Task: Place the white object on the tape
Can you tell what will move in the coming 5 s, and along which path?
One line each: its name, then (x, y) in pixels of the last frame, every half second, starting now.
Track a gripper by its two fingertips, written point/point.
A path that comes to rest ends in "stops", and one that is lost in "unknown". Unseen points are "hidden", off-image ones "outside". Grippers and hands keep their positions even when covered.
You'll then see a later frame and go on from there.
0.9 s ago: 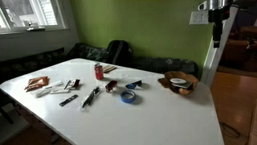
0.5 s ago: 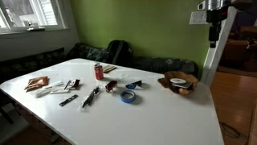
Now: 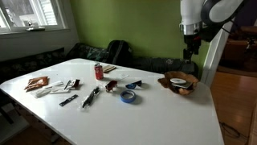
white round coaster: (178, 81) (178, 81) (178, 81) (178, 81) (179, 81) (181, 81) (182, 79) (178, 82) (173, 86) (167, 88) hidden
gripper: (196, 54)/(189, 63) (187, 64)/(181, 73) (175, 67)/(168, 75) (174, 72)/(165, 79) (176, 76)/(168, 83) (178, 79)/(174, 82) (178, 76)/(177, 78) (177, 70)/(176, 71) (166, 78)/(165, 80) (162, 86)/(162, 88) (141, 86)/(140, 88)

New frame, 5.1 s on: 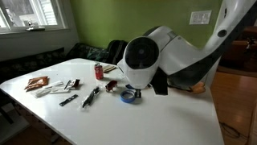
gripper: (138, 85)/(138, 88) (129, 83)/(129, 85) (131, 79)/(131, 82) (124, 85)/(124, 87) (119, 87)/(119, 90) (118, 89)/(118, 91) (119, 89)/(118, 92) (119, 89)/(119, 91) (120, 88)/(120, 90) (122, 88)/(122, 90) (122, 88)/(122, 93)

